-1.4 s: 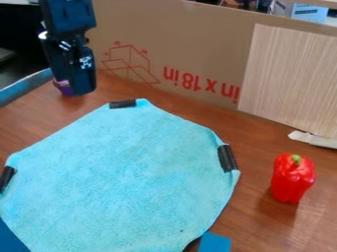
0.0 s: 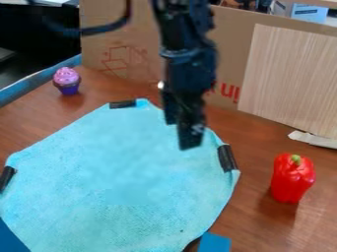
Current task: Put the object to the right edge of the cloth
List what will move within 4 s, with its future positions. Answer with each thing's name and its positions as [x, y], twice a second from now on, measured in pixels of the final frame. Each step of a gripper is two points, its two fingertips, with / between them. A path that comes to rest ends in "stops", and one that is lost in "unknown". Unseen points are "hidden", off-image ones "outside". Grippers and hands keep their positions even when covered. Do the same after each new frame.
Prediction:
red bell pepper: [292, 178] [292, 178] [292, 178] [292, 178] [293, 178] [284, 166] [270, 148] [235, 139] [199, 131]
black robot gripper: [174, 123]/[190, 147] [211, 133]/[228, 163] [248, 144]/[267, 178] [274, 140]/[294, 175] [283, 146]/[298, 168] [270, 150]/[277, 161] [251, 134]/[256, 143] [217, 126]/[222, 134] [184, 119]/[188, 125]

